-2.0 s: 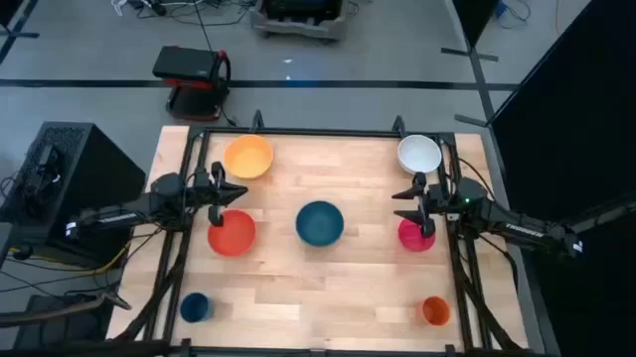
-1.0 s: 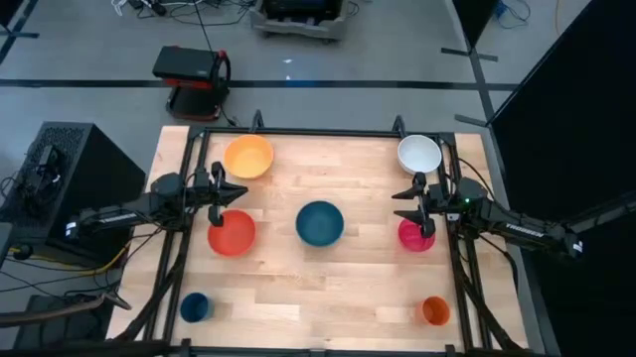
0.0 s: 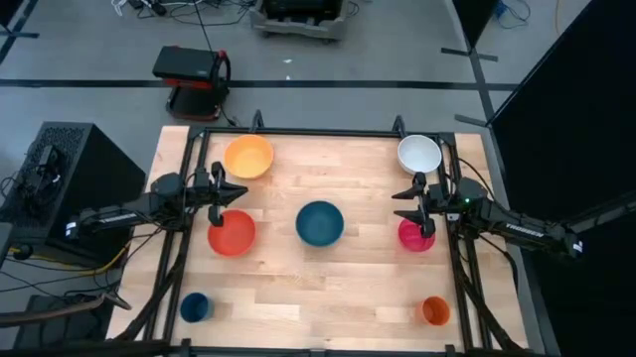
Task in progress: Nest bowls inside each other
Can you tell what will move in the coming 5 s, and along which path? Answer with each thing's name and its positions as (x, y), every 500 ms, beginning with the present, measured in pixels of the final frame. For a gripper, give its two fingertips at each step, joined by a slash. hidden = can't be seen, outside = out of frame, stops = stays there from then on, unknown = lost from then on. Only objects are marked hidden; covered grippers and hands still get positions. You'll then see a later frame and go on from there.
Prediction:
robot's left gripper: (248, 190)/(248, 190) (248, 190)/(248, 190) (248, 190)/(248, 190) (248, 190)/(248, 190) (247, 189)/(247, 189) (247, 189)/(247, 189) (247, 189)/(247, 189) (248, 187)/(248, 196) (241, 168)/(245, 187) (244, 164)/(250, 181) (229, 193)/(237, 211)
robot's right gripper: (394, 211)/(392, 198) (393, 211)/(392, 197) (393, 208)/(392, 194) (393, 208)/(392, 195) (393, 207)/(392, 195) (394, 204)/(393, 193) (396, 196)/(396, 194) stops

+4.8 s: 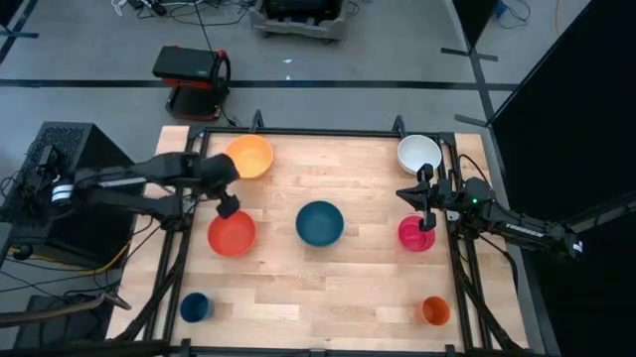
red bowl: (232, 233) (234, 231) (237, 228) (240, 226) (257, 178) (253, 150) (251, 145) (251, 153) stops
robot's left gripper: (241, 184)/(248, 201) (224, 197)/(231, 215) (227, 203)/(232, 214) (230, 210)/(230, 210) (245, 169)/(245, 169) (236, 139)/(236, 139) (235, 138)/(235, 138) (236, 145)/(236, 145) (231, 146)/(237, 149) (237, 128)/(247, 134) (268, 153)/(273, 162)
robot's right gripper: (396, 192)/(396, 192) (396, 192)/(396, 192) (396, 192)/(396, 192) (396, 192)/(396, 192) (396, 192)/(396, 192) (396, 192)/(396, 192) (396, 192)/(396, 192) (396, 193)/(396, 193) (396, 192)/(396, 192) (397, 187)/(397, 183) (373, 190)/(373, 179)

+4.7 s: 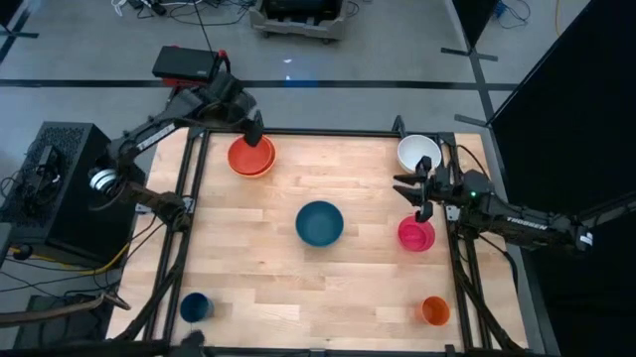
teal bowl: (320, 224) (320, 224) (320, 224) (317, 227) (320, 228) (316, 213) (313, 198) (309, 186) (305, 183) (294, 178) (272, 155)
robot's left gripper: (253, 129)/(261, 136) (273, 171)/(276, 181) (275, 191)/(276, 201) (275, 189)/(276, 199) (276, 189)/(277, 199) (280, 185)/(282, 195) (286, 172)/(289, 182) (286, 167)/(291, 181) (286, 159)/(294, 172) (288, 160)/(288, 161) (261, 143)/(261, 143)
robot's right gripper: (391, 186)/(392, 179) (360, 193)/(360, 180) (343, 205)/(343, 194) (333, 220)/(332, 209) (330, 223)/(330, 215) (321, 207)/(321, 207) (319, 168)/(319, 168) (318, 164)/(318, 164) (316, 165)/(316, 165) (313, 166)/(314, 165) (317, 163)/(322, 153)

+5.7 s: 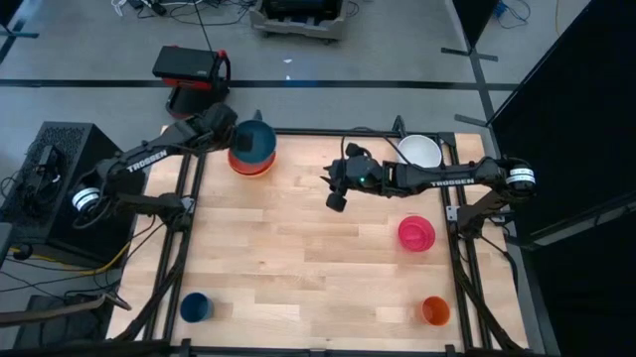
red bowl: (251, 155) (251, 155) (252, 156) (252, 156) (252, 156) (252, 156) (254, 155) (271, 165) (297, 195) (308, 215) (313, 219)
yellow bowl: (252, 157) (252, 157) (252, 158) (252, 158) (252, 158) (252, 158) (254, 158) (271, 168) (297, 197) (308, 217) (313, 221)
teal bowl: (252, 142) (247, 149) (251, 153) (251, 154) (251, 154) (251, 154) (254, 153) (270, 163) (293, 194) (306, 214) (312, 218)
robot's left gripper: (235, 137)/(235, 137) (233, 145)/(234, 145) (231, 145)/(239, 147) (238, 149)/(250, 158) (250, 161)/(256, 178) (255, 167)/(259, 179) (260, 173)/(260, 174) (277, 185)/(277, 186) (290, 219)/(290, 219) (299, 236)/(299, 236) (307, 241)/(307, 242)
robot's right gripper: (321, 177)/(324, 170) (320, 182)/(322, 174) (320, 184)/(322, 176) (319, 184)/(322, 175) (318, 183)/(321, 174) (318, 184)/(322, 174) (319, 184)/(322, 176) (331, 180)/(334, 172) (357, 170)/(361, 163) (363, 169)/(368, 162) (365, 172)/(369, 165)

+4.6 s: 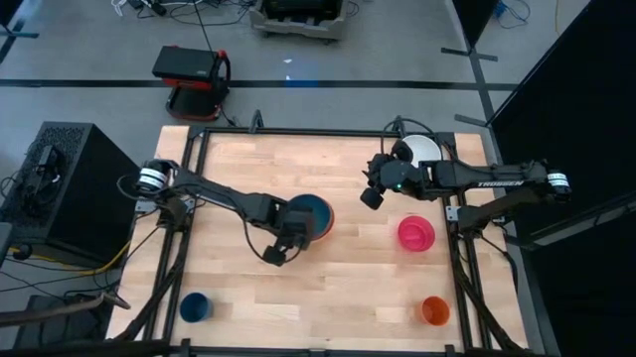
teal bowl: (308, 217) (313, 219) (317, 220) stops
white bowl: (419, 155) (419, 155) (419, 155) (419, 155) (419, 155) (419, 155) (419, 155) (419, 155) (418, 155) (378, 159) (345, 184)
robot's left gripper: (301, 238)/(301, 238) (308, 241)/(308, 242) (321, 223)/(314, 237) (310, 179)/(309, 200) (286, 163)/(289, 178) (278, 162)/(281, 173) stops
robot's right gripper: (363, 170)/(368, 163) (365, 172)/(369, 165) (366, 170)/(371, 163) (395, 159)/(401, 153) (416, 161)/(423, 157) (415, 171)/(421, 168) (408, 170)/(418, 164) (401, 171)/(412, 164) (395, 168)/(399, 166) (367, 168)/(367, 168) (342, 206)/(342, 206)

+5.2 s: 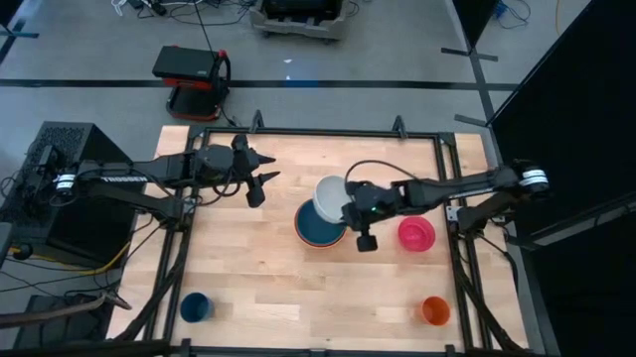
white bowl: (336, 199) (322, 214) (321, 218) (320, 218) (320, 216) (321, 212) stops
robot's right gripper: (337, 224)/(337, 224) (327, 237)/(327, 236) (324, 238)/(323, 233) (324, 236)/(322, 228) (325, 235)/(325, 235) (326, 232)/(326, 232) (326, 232)/(326, 232) (323, 234)/(322, 233) (322, 234)/(322, 231) (325, 230)/(324, 222) (358, 207)/(358, 199)

